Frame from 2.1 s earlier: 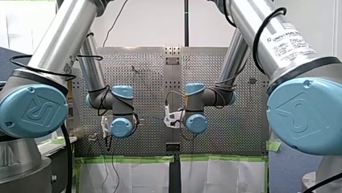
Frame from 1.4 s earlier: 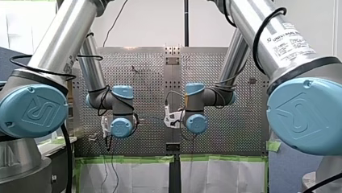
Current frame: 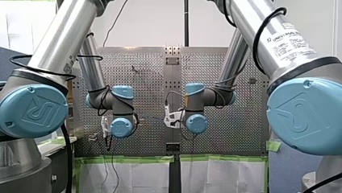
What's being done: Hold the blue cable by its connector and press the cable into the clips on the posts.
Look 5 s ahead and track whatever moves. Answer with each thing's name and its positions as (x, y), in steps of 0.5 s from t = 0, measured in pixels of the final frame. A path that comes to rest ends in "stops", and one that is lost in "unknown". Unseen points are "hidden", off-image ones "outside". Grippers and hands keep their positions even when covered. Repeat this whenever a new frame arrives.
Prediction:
blue cable: (127, 143) (127, 143) (127, 143) (127, 143) (125, 147) (123, 146) (121, 145) (121, 139) (119, 134) (119, 126) (119, 122)
robot's left gripper: (134, 118) (134, 118) (134, 118) (134, 118) (129, 123) (115, 136) (112, 131) (113, 124) (117, 111) (123, 93) (128, 74)
robot's right gripper: (182, 114) (182, 114) (182, 114) (182, 114) (183, 123) (184, 129) (180, 114) (177, 96) (174, 97) (170, 91) (169, 90)

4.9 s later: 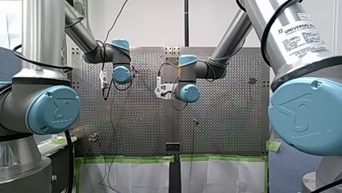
robot's left gripper: (128, 77) (126, 68) (124, 72) (123, 80) (123, 71) (123, 68) (124, 68) (124, 65) (125, 68) stops
robot's right gripper: (169, 90) (167, 88) (161, 80) (158, 77) (157, 72) (157, 67) (159, 67) (159, 70) (162, 69) (162, 69) (158, 69)

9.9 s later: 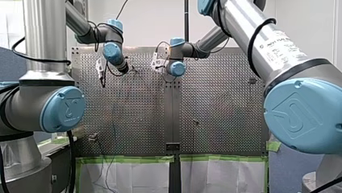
robot's left gripper: (126, 68) (129, 66) (130, 66) (131, 66) (131, 66) (133, 64) (136, 70) (141, 72) (146, 69) (148, 65) (147, 68)
robot's right gripper: (163, 66) (163, 67) (163, 67) (163, 67) (164, 68) (170, 72) stops

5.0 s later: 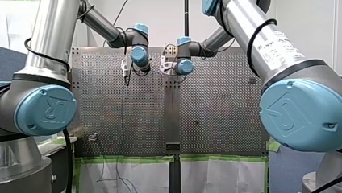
blue cable: (122, 123) (122, 123) (122, 123) (123, 122) (124, 122) (125, 122) (126, 121) (127, 119) (129, 118) stops
robot's left gripper: (147, 68) (146, 68) (144, 66) (142, 65) (143, 64) (148, 66) (156, 77) (166, 85) (170, 92) (176, 97) (182, 108)
robot's right gripper: (172, 71) (172, 71) (172, 71) (172, 71) (173, 72) (181, 80) (190, 87) (192, 95) (195, 100) (203, 108) (206, 111)

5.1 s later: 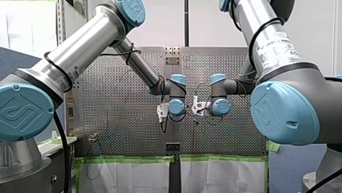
blue cable: (131, 117) (134, 117) (135, 118) (136, 119) (138, 119) stops
robot's left gripper: (183, 108) (184, 110) (183, 121) (183, 131) (186, 128) (190, 128) (191, 126) (191, 123) (193, 125) (191, 124) (189, 120)
robot's right gripper: (207, 112) (210, 119) (214, 122) (216, 125) (219, 126) (219, 124) (220, 122) stops

